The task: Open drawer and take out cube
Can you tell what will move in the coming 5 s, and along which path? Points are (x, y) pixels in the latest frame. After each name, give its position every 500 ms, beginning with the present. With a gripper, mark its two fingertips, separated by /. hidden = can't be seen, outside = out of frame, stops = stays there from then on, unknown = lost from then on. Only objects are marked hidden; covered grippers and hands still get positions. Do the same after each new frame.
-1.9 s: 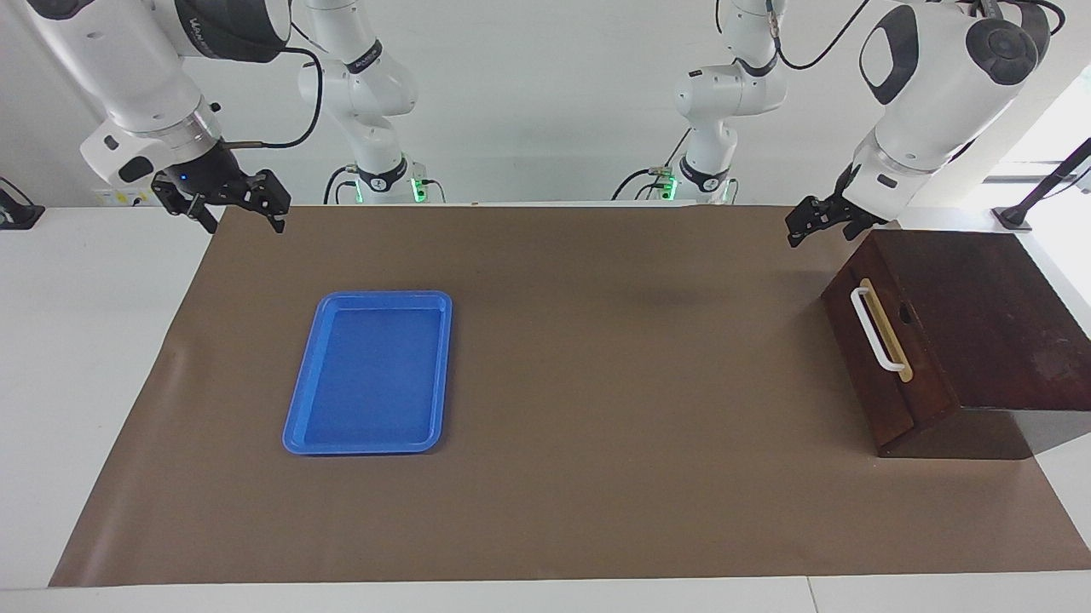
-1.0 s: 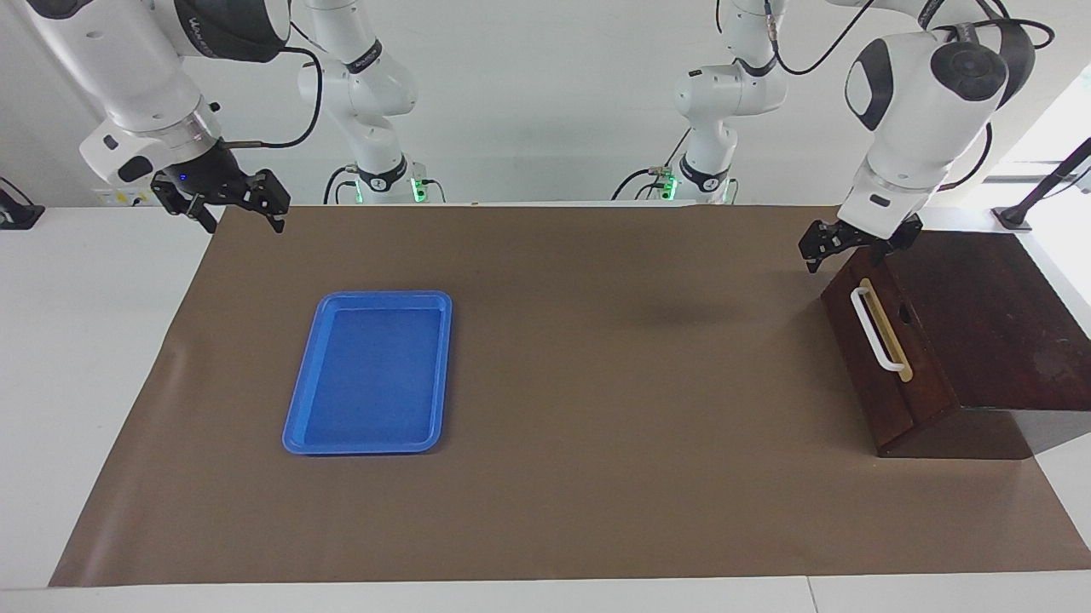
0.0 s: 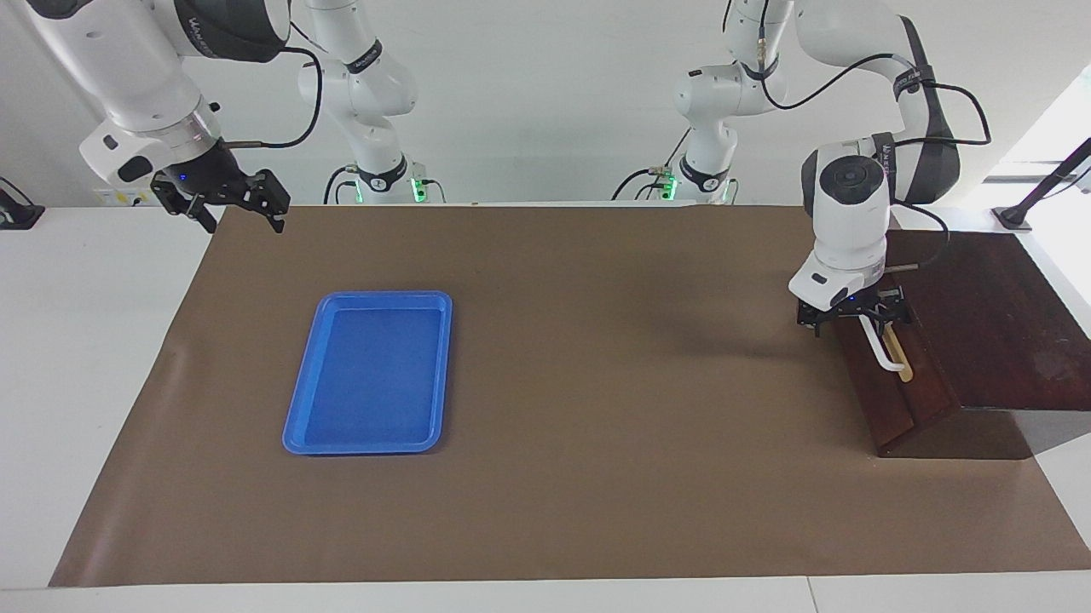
wooden drawer with white handle: (941, 335) (937, 335) (893, 337) (853, 337) stops
yellow cube: hidden hidden (884, 308) (848, 308) stops
robot's left gripper: (822, 333)/(880, 330) (827, 338)/(883, 336) (770, 345)/(823, 340) (729, 337)/(780, 330) (785, 304)/(838, 287) (843, 316)/(881, 289) (838, 314)/(868, 284) (837, 325)/(861, 294) (839, 331)/(853, 305) (848, 333)/(864, 304) (852, 331)/(863, 311)
robot's right gripper: (214, 228)/(277, 228) (213, 228)/(275, 228) (213, 228)/(275, 228) (212, 228)/(275, 228) (212, 228)/(275, 228) (240, 227)/(297, 234) (353, 236)/(391, 259) (475, 266)/(497, 299) (513, 264)/(529, 298) stops

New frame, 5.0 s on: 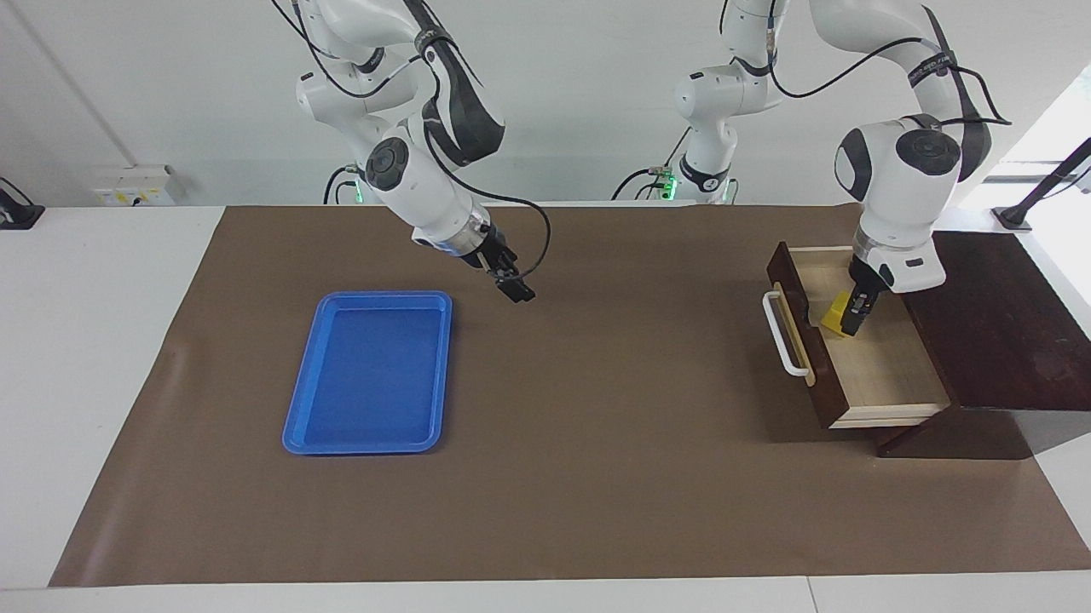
yellow cube: (842, 312) (850, 297) (748, 288) (649, 288) (616, 288) (590, 288) stops
robot's left gripper: (852, 331)/(863, 311) (869, 317)/(878, 293) (761, 307)/(759, 281) (651, 306)/(641, 283) (625, 307)/(615, 286) (606, 301)/(597, 280) stops
robot's right gripper: (513, 263)/(530, 297) (512, 263)/(529, 297) (511, 264)/(527, 298) (514, 263)/(529, 298) (520, 267)/(533, 303) (555, 271)/(569, 308) (564, 271)/(577, 308) (569, 276)/(582, 313) (573, 275)/(587, 312) (582, 282)/(590, 305) (583, 283)/(591, 305)

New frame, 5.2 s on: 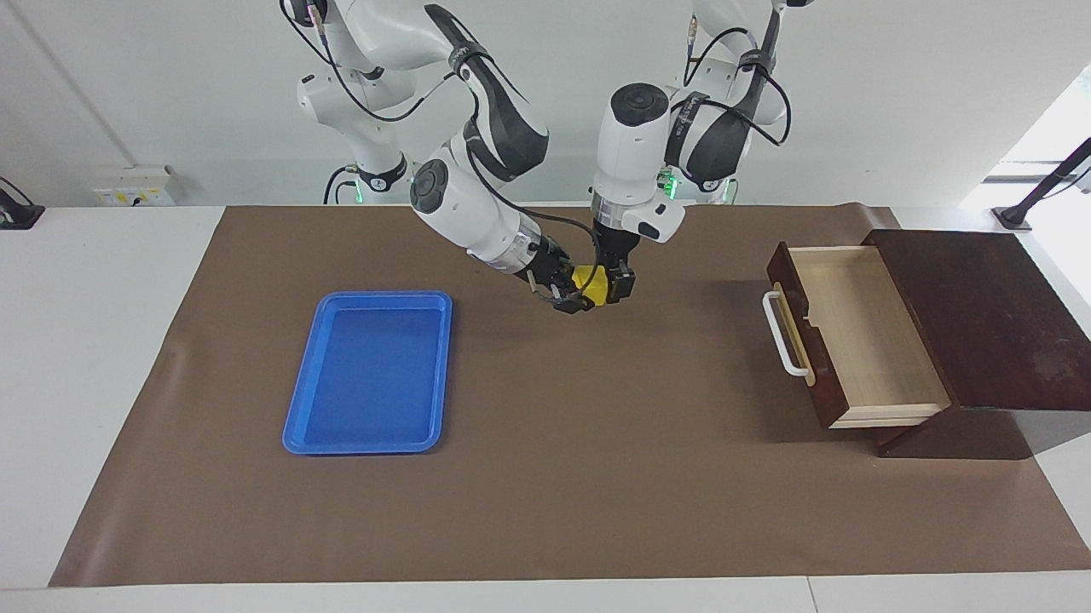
wooden drawer with white handle: (851, 337) (851, 337) (892, 336) (935, 335) stops
yellow cube: (590, 286) (522, 318) (418, 348) (356, 364) (338, 371) (337, 377) stops
robot's left gripper: (613, 302)/(603, 274) (733, 336)/(715, 295) (835, 344)/(822, 301) (902, 343)/(888, 300) (863, 324)/(866, 280) (818, 252)/(856, 228) (786, 252)/(833, 238) (782, 250)/(832, 239) (783, 249)/(833, 238) (785, 246)/(835, 235) (794, 241)/(845, 231)
robot's right gripper: (582, 284)/(589, 306) (545, 302)/(549, 327) (416, 351)/(413, 378) (359, 363)/(357, 387) (339, 369)/(336, 392) (342, 375)/(339, 397) (341, 372)/(337, 401) (343, 363)/(340, 401) (325, 314)/(333, 350) (270, 252)/(317, 266) (222, 237)/(286, 226)

